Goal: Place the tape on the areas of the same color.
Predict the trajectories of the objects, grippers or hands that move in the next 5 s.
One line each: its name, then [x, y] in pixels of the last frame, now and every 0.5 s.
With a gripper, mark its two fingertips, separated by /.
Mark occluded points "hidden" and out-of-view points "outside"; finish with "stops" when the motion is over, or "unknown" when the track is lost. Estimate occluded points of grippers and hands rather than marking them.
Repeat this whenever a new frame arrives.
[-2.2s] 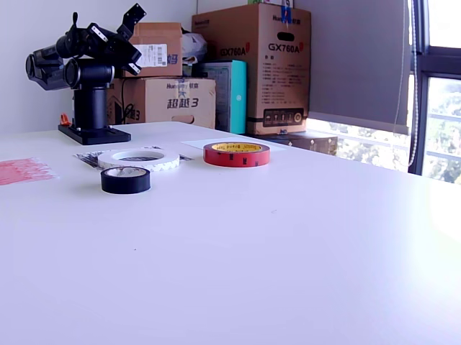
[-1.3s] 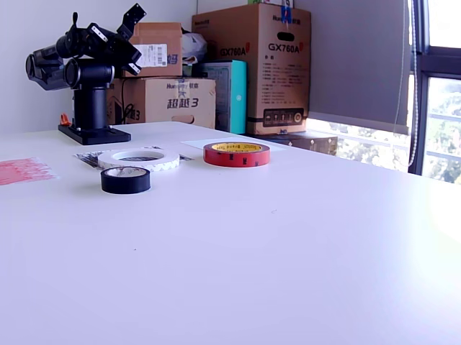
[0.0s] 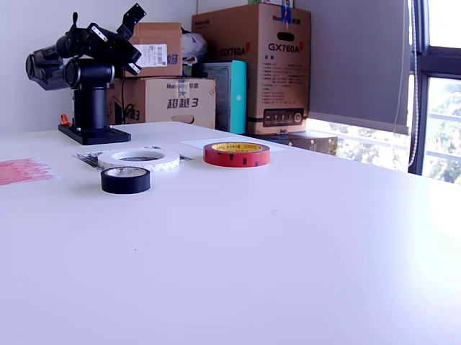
black robot gripper: [135, 73]/[138, 71] [135, 73]/[138, 71] [136, 63]/[140, 60] [139, 47]/[143, 45] outside outside outside outside [202, 105]/[210, 104] [202, 125]/[214, 124] [201, 139]/[222, 137]

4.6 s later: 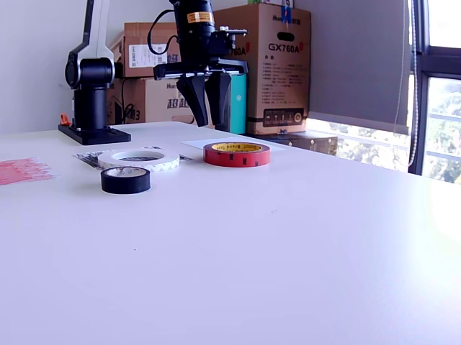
red tape roll: [236, 155] [236, 155] [236, 155] [236, 155] [234, 153] [212, 131] [149, 112] [72, 119] [45, 130] [17, 141] [5, 148]
black robot gripper: [202, 127]/[218, 125] [200, 142]/[223, 139] [200, 150]/[224, 147] [200, 159]/[224, 155] [202, 159]/[219, 156] [180, 137]/[193, 135] [111, 118]/[125, 116] [43, 119]/[57, 119] outside outside outside

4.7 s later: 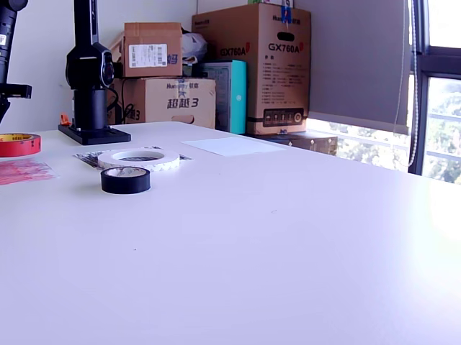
red tape roll: [7, 145] [4, 150] [1, 156] [0, 160] [2, 159] [8, 160] [7, 159] [7, 158] [3, 156] [4, 160] [4, 165]

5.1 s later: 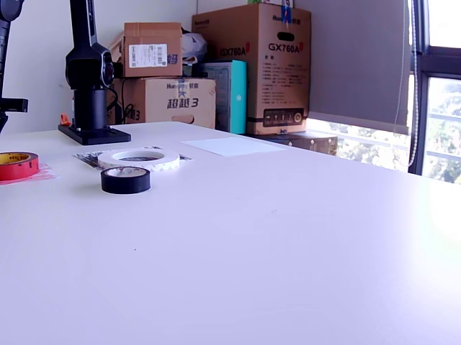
black robot gripper: outside outside [1, 93]/[31, 95] [32, 106]/[61, 106] [84, 128]/[111, 126] [108, 139]/[134, 137] [93, 136]/[118, 136] [86, 143]/[110, 144] [87, 155]/[111, 154] [93, 156]/[117, 155] [93, 156]/[117, 155]

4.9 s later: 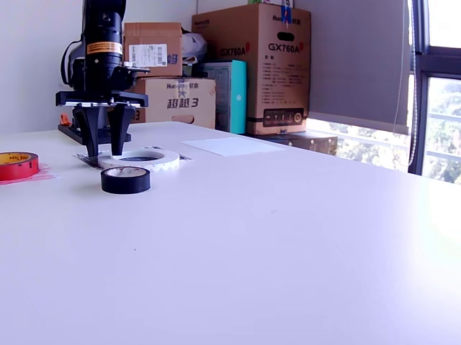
white tape roll: [138, 160] [138, 160] [137, 160] [137, 160] [133, 159] [130, 159] [174, 136] [229, 106] [234, 119] [230, 131] [229, 137]
black robot gripper: [93, 156]/[117, 155] [91, 157]/[117, 156] [89, 157]/[117, 157] [87, 158]/[117, 157] [86, 161]/[111, 160] [85, 163]/[104, 162] [138, 140]/[153, 138] [206, 111]/[216, 107] [220, 124]/[228, 120] [218, 136]/[225, 133] [217, 144]/[225, 140]

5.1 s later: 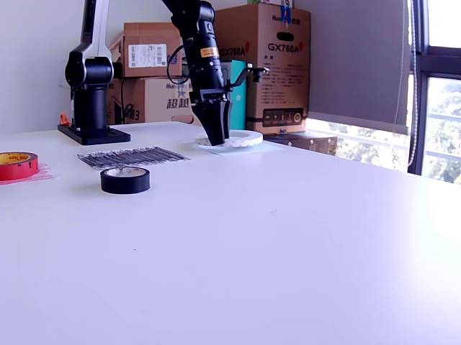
black robot gripper: [217, 145]/[225, 142] [219, 145]/[227, 141] [222, 145]/[229, 140] [222, 146]/[230, 141] [220, 148]/[230, 143] [222, 142]/[232, 139] [220, 96]/[236, 97] [169, 112]/[190, 111] [117, 127]/[144, 126] [98, 135]/[128, 134] [116, 138]/[147, 137]

